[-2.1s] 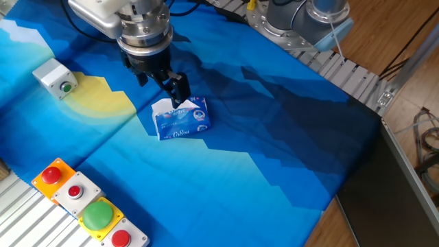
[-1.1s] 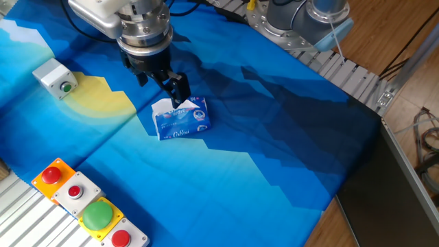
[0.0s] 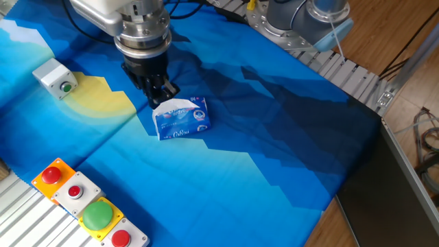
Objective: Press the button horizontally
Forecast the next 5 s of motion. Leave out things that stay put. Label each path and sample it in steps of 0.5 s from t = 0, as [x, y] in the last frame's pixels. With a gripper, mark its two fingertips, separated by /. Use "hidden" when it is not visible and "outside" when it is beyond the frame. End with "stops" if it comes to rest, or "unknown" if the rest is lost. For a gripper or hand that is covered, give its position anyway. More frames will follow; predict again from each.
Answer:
gripper: [157, 105]/[156, 105] [159, 99]/[159, 99] [164, 95]/[164, 95] [164, 94]/[163, 93] [168, 94]/[167, 94] [167, 94]/[167, 94] [147, 91]/[147, 91] [117, 86]/[117, 86] [109, 85]/[109, 85] [106, 84]/[105, 83] [96, 87]/[96, 87]

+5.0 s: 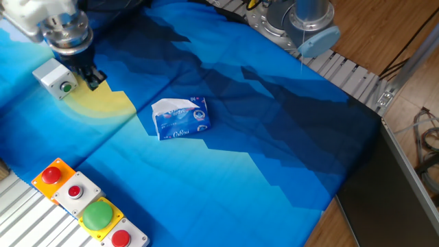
gripper: [96, 88]/[95, 87] [87, 91]/[86, 91] [83, 94]/[83, 94] [88, 91]/[88, 91] [87, 92]/[86, 92] [80, 93]/[79, 93] [75, 95]/[75, 95] [73, 95]/[72, 95] [73, 93]/[72, 93] [73, 91]/[73, 92] [74, 90]/[74, 90]

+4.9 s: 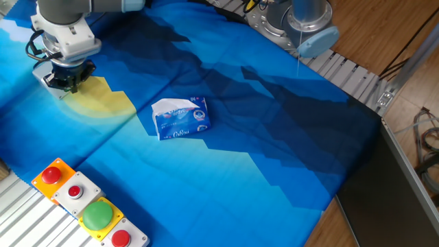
gripper: [74, 90]/[74, 90] [73, 87]/[73, 88] [72, 87]/[71, 87] [69, 86]/[68, 87] [65, 84]/[65, 84] [78, 89]/[77, 89] [91, 79]/[91, 79] [96, 73]/[96, 73] [82, 64]/[82, 64] [76, 61]/[76, 61] [66, 61]/[66, 61]

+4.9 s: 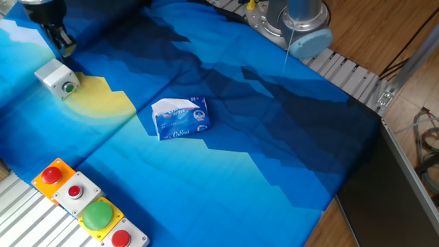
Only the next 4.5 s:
gripper: [70, 62]/[70, 62] [66, 59]/[66, 59] [71, 60]/[70, 60] [82, 65]/[81, 65] [106, 76]/[105, 76] [135, 85]/[134, 85] [145, 87]/[144, 87] [142, 87]/[142, 87] [140, 90]/[139, 90] [143, 88]/[142, 88]

